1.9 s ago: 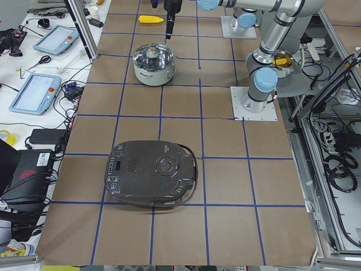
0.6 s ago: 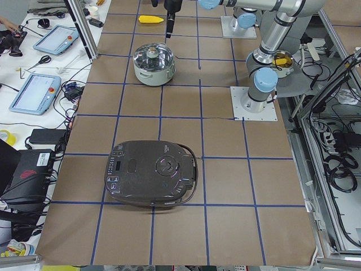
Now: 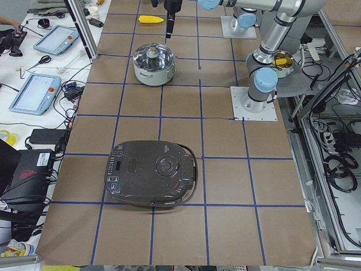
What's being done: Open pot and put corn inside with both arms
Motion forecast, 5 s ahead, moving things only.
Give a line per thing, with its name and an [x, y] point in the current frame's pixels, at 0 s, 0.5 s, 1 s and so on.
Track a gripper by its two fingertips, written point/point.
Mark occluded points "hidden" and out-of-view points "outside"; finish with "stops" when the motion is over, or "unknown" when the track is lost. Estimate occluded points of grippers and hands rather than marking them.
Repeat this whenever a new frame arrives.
glass pot lid: [153, 56] [153, 56] [153, 56] [153, 56] [153, 56] [153, 56] [153, 56] [153, 56] [150, 63] [147, 72] [145, 84]
left gripper: [168, 38]/[169, 35] [162, 40]/[162, 36] [155, 41]/[156, 37] [150, 44]/[150, 41] [147, 50]/[148, 46] [148, 56]/[149, 49] [149, 57]/[150, 50] [150, 56]/[151, 51] [147, 62]/[147, 58] [143, 71]/[144, 67] [141, 83]/[142, 79]

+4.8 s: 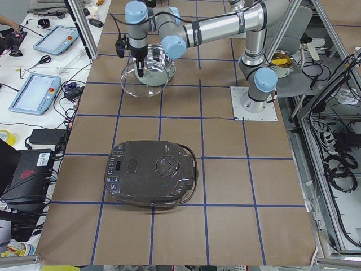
glass pot lid: [144, 78] [146, 96] [148, 114] [149, 118] stops
yellow corn cob: hidden hidden [142, 17] [147, 33] [153, 51] [153, 57] [153, 62] [153, 66] stops
left gripper: [140, 77]/[141, 72] [142, 95]/[143, 91] [144, 114]/[145, 109] [145, 118]/[145, 113] [145, 119]/[146, 113] [144, 112]/[145, 106] [143, 101]/[144, 95] [143, 87]/[143, 82] [150, 61]/[150, 57] [155, 49]/[155, 45] [159, 38]/[160, 34]
right gripper: [148, 22]/[149, 18] [146, 22]/[147, 18] [144, 23]/[144, 18] [148, 38]/[149, 33] [154, 56]/[154, 51] [154, 50]/[155, 45] [153, 34]/[153, 29] [151, 19]/[152, 15] outside outside outside

